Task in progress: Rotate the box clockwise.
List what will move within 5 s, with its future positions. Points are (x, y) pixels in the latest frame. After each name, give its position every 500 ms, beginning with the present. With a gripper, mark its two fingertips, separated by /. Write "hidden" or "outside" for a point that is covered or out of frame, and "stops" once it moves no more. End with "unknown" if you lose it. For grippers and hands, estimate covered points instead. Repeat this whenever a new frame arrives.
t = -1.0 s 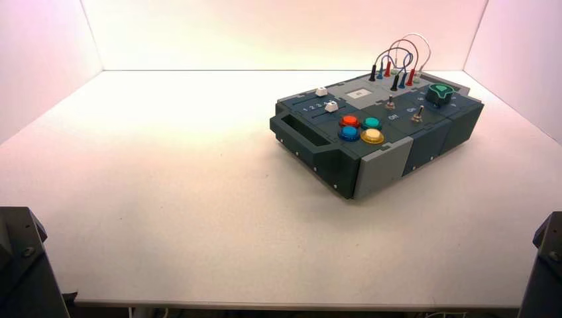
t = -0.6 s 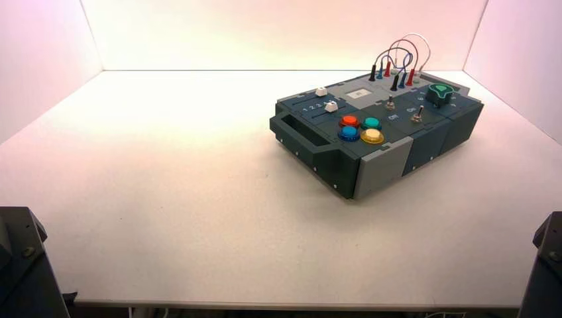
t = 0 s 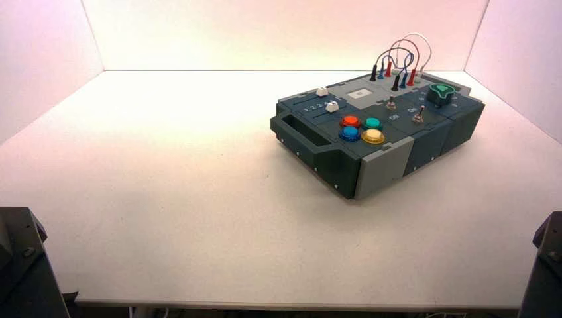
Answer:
robot's left gripper: outside outside outside (363, 57)/(364, 57) (412, 98)/(412, 98) (413, 124)/(414, 124) (403, 147)/(403, 147) (402, 160)/(402, 160) (389, 177)/(389, 177) (380, 173)/(380, 173) (375, 179)/(375, 179)
robot's right gripper: outside outside outside outside (398, 18)/(398, 18) (381, 30)/(381, 30) (377, 62)/(377, 62) (379, 64)/(379, 64) (378, 69)/(378, 69) stops

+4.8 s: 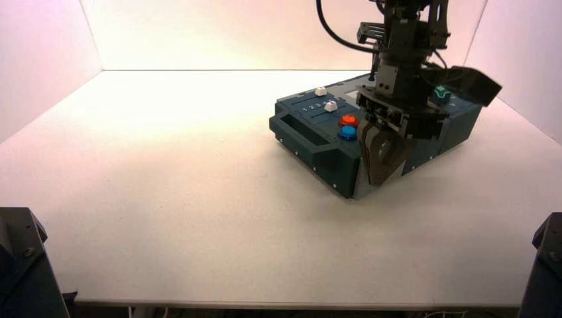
control box with buttons and wires: (377, 127) (377, 127) (370, 126) (363, 124) (354, 121) (345, 119) (331, 114) (326, 111) stops
robot's left gripper: (378, 180)/(378, 180) (376, 173)/(376, 173) (369, 167)/(369, 167) (340, 171)/(340, 171) (325, 169)/(325, 169) (312, 160)/(312, 160) (282, 139)/(282, 139) (261, 127)/(261, 127) (254, 118)/(254, 118) (248, 47)/(248, 47) outside
robot's right gripper: (376, 71)/(376, 71) (376, 72)/(376, 72) (376, 74)/(377, 74) (377, 76)/(378, 76) (379, 77)/(379, 77) (382, 83)/(382, 83) (386, 88)/(386, 88) (390, 93)/(390, 93) (375, 89)/(375, 89) (371, 38)/(371, 38) outside

